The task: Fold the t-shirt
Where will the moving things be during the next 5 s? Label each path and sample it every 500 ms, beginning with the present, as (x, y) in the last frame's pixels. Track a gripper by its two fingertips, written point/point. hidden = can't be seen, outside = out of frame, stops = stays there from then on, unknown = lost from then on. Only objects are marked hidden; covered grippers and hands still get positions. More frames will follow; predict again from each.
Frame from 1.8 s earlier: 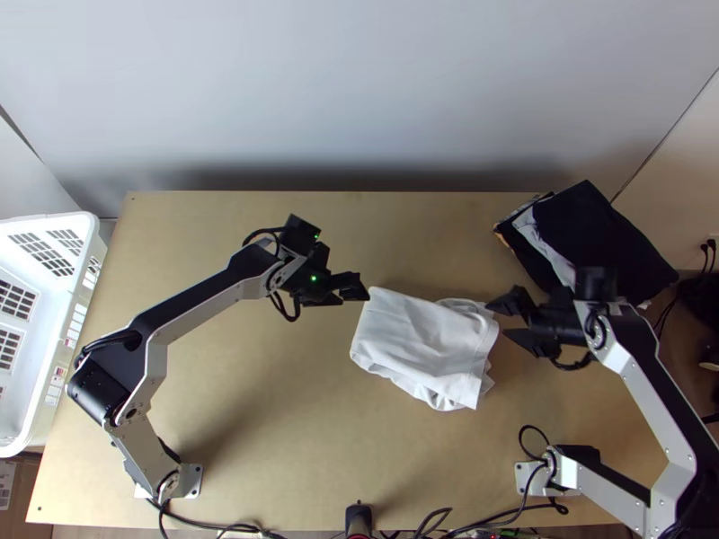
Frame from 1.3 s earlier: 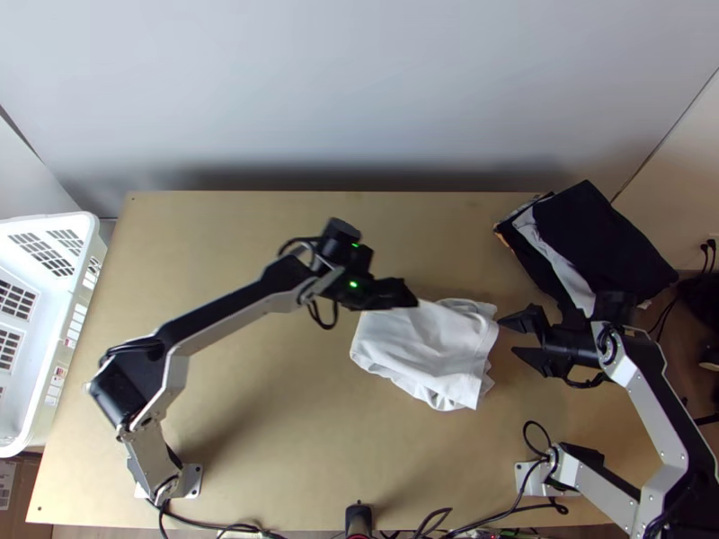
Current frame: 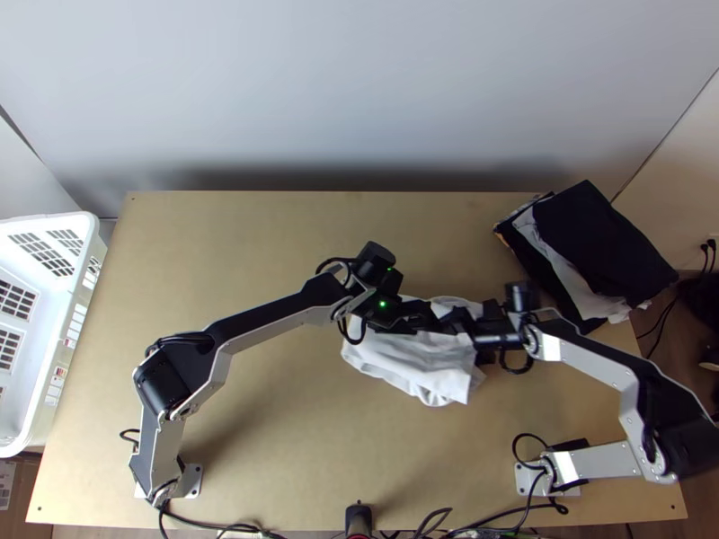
white t-shirt: (417, 346) (421, 335) (455, 280) (506, 207) (576, 174) (609, 192) (609, 210) (604, 222) (609, 230) stops
robot's left gripper: (414, 336)/(443, 333) (404, 327)/(432, 323) (396, 319)/(424, 316) (393, 318)/(421, 314) (386, 318)/(414, 314) (385, 315)/(412, 311) stops
robot's right gripper: (421, 333)/(439, 354) (437, 324)/(440, 327) (456, 277)/(460, 277) (508, 191)/(512, 193) (591, 156)/(594, 161) (633, 175)/(634, 180) (632, 196)/(631, 202) (630, 208)/(630, 214) (629, 222)/(631, 245) (639, 213)/(650, 244) (658, 180)/(680, 209)

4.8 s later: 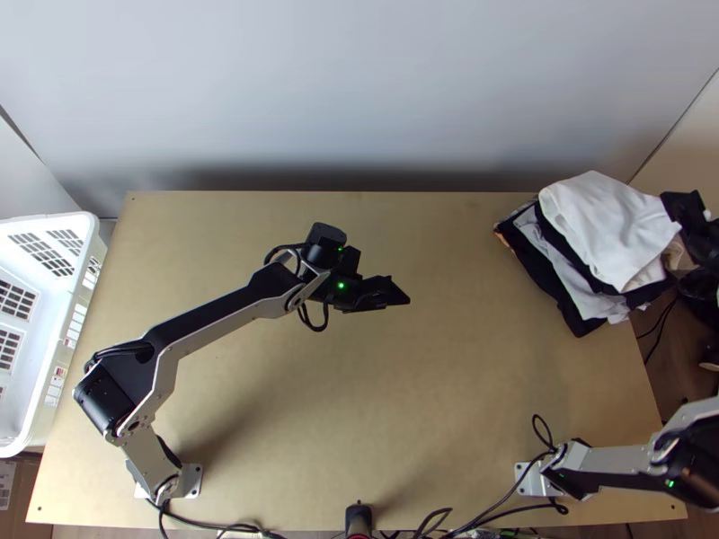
white t-shirt: (610, 229) (611, 230) (612, 230) (612, 231) (605, 235) (599, 238) stops
robot's left gripper: (384, 311)/(411, 305) (383, 310)/(409, 304) (381, 305)/(407, 299) (375, 301)/(401, 294) (374, 300)/(400, 293) (376, 300)/(402, 293) (377, 301)/(403, 294) (376, 302)/(402, 295) (379, 301)/(405, 295) (378, 303)/(405, 296) (360, 275)/(388, 270)
robot's right gripper: (656, 188)/(673, 218) (654, 168)/(679, 197) (576, 165)/(619, 174) (587, 168)/(631, 179) (571, 207)/(609, 217) (549, 226)/(586, 234) (568, 190)/(609, 200) (627, 195)/(672, 211) (602, 239)/(641, 255) (592, 253)/(630, 269) (594, 186)/(645, 197)

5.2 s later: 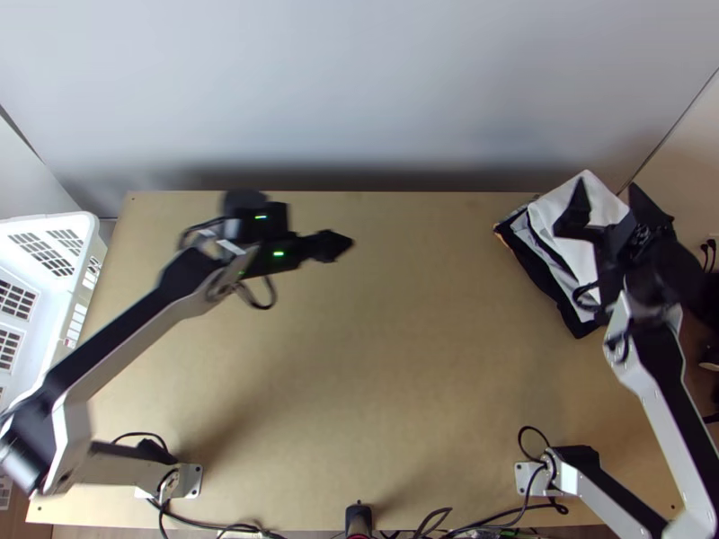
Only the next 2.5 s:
robot's left gripper: (321, 248)/(351, 244) (205, 280)/(237, 279) (156, 334)/(193, 333) (164, 344)/(202, 346) stops
robot's right gripper: (569, 174)/(625, 178) (566, 277)/(627, 268) (540, 315)/(592, 305) (503, 331)/(548, 321) (497, 339)/(539, 331) (496, 339)/(538, 332)

